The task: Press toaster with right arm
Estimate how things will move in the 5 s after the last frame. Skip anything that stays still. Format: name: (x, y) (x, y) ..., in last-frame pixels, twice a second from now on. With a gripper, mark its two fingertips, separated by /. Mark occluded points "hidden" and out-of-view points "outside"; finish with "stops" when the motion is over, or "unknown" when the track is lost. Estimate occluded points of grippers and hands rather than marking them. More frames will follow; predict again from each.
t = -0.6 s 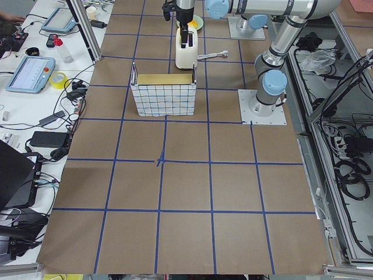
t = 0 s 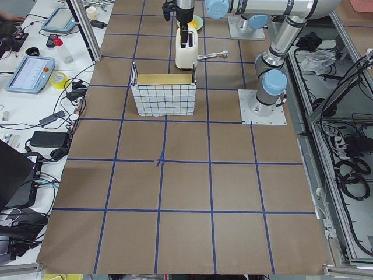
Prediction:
robot's right gripper: outside outside outside outside (186, 9)/(186, 9) (186, 16)/(186, 16) (186, 15)/(186, 15) (185, 16)/(185, 16) (186, 20)/(186, 20) (187, 25)/(187, 25) (188, 26)/(188, 26)

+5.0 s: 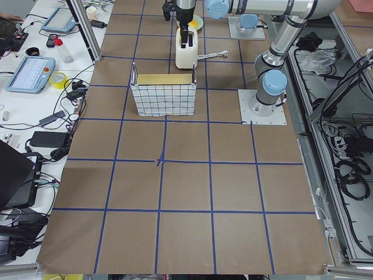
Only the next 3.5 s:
robot's right gripper: (188, 26)/(188, 26) (188, 29)/(188, 29) (188, 32)/(188, 32) (187, 29)/(187, 29) (184, 16)/(184, 16) outside outside outside

